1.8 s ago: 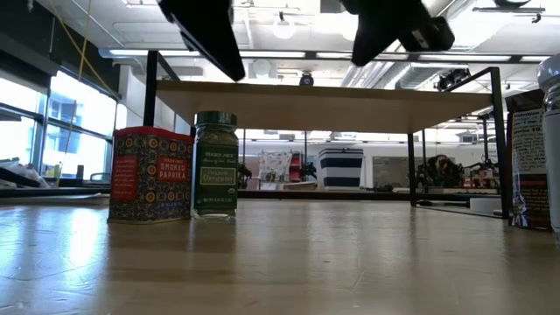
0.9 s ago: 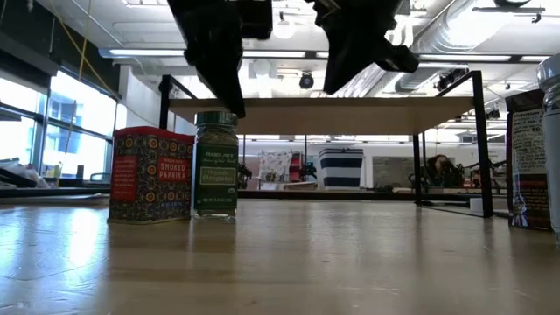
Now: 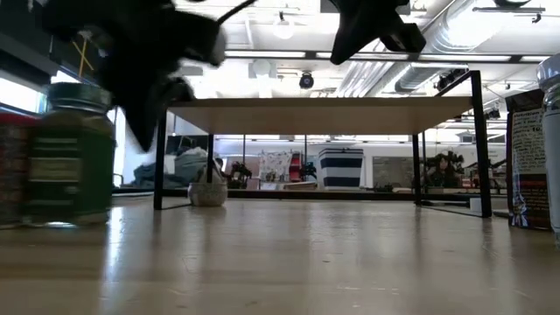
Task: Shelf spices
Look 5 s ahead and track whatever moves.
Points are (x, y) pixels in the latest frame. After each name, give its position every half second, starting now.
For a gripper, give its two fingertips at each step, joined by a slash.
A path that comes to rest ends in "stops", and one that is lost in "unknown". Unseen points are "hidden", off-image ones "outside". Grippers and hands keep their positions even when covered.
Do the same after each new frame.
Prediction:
wooden shelf with black metal frame: (320, 143) (320, 143) (320, 143) (315, 143) (311, 144) (306, 144) (300, 144) stops
green oregano jar: (72, 157) (55, 154) stops
brown spice pouch: (536, 160) (536, 160) (536, 160) (536, 160) (536, 160) (533, 158) (530, 156) (538, 151) (550, 145) stops
robot's left gripper: (147, 152)/(147, 152) (164, 118)/(164, 118) outside outside outside outside outside outside outside outside (228, 21)/(228, 21)
robot's right gripper: (333, 65)/(333, 65) (321, 53)/(321, 53) (523, 10)/(523, 10) outside (519, 148)/(519, 148) (522, 178)/(522, 178) (518, 157)/(518, 157) (553, 135)/(553, 135) (553, 114)/(553, 114) outside (379, 56)/(379, 56)

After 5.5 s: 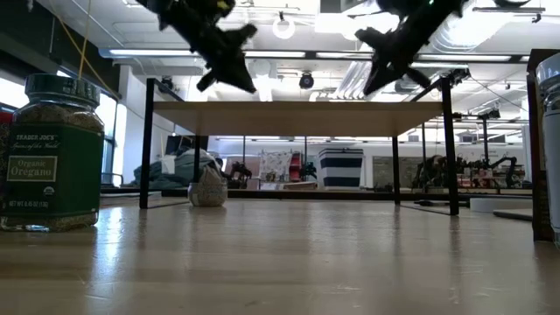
wooden shelf with black metal frame: (298, 144) (298, 144) (298, 144) (304, 141) (307, 138) stops
robot's left gripper: (255, 90)/(255, 90) (247, 111)/(247, 111) (239, 131)/(239, 131) (240, 138)/(240, 138) (237, 140)/(237, 140) (246, 97)/(246, 97) (170, 17)/(170, 11) (181, 39)/(184, 23) (197, 33)/(203, 14) outside outside
robot's right gripper: (363, 94)/(363, 94) (354, 132)/(354, 132) (352, 140)/(352, 140) (362, 147)/(362, 147) (358, 145)/(358, 145) (351, 129)/(351, 129) (341, 35)/(341, 35) outside outside outside/(551, 88) outside

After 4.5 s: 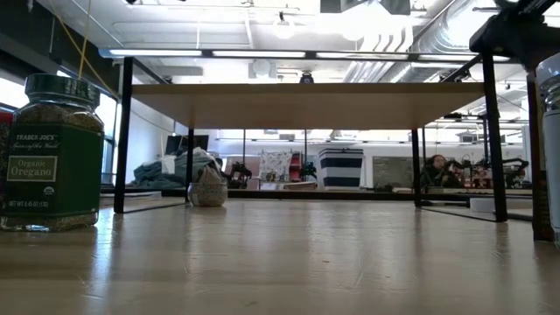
brown spice pouch: (554, 145) (554, 145) (554, 145) (551, 146) (547, 147) (547, 147) (547, 147) (546, 138) (543, 98) hidden (364, 11)
robot's right gripper: outside/(551, 88) outside outside outside outside outside outside outside outside outside outside

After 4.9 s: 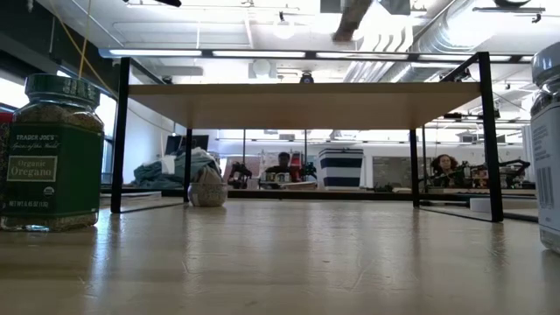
brown spice pouch: (356, 7) (395, 25) (427, 41) (419, 43) (421, 45) stops
robot's left gripper: (182, 5)/outside (184, 3)/outside (184, 3)/outside (187, 11)/outside (189, 13)/outside (186, 16)/(191, 3) (184, 18)/(189, 5) (184, 18)/(189, 5) (183, 19)/(189, 7) outside outside
robot's right gripper: outside (362, 8)/(362, 8) (441, 28)/(441, 28) (421, 15)/(421, 15) (426, 33)/(426, 33) (422, 36)/(423, 36) (414, 36)/(427, 39) (418, 27)/(430, 31) outside outside outside

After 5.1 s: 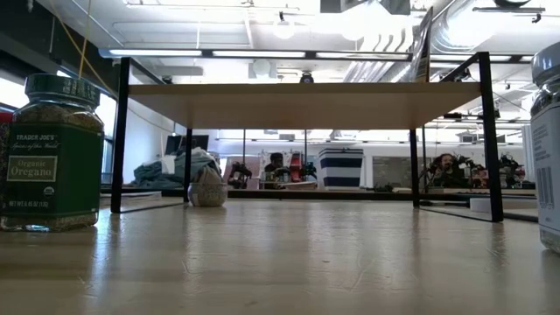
white-lidded seasoning jar: (556, 149) (556, 149) (556, 149) (556, 149) (556, 149) (555, 149) (554, 149) (554, 149) (544, 149) (537, 147) (537, 147)

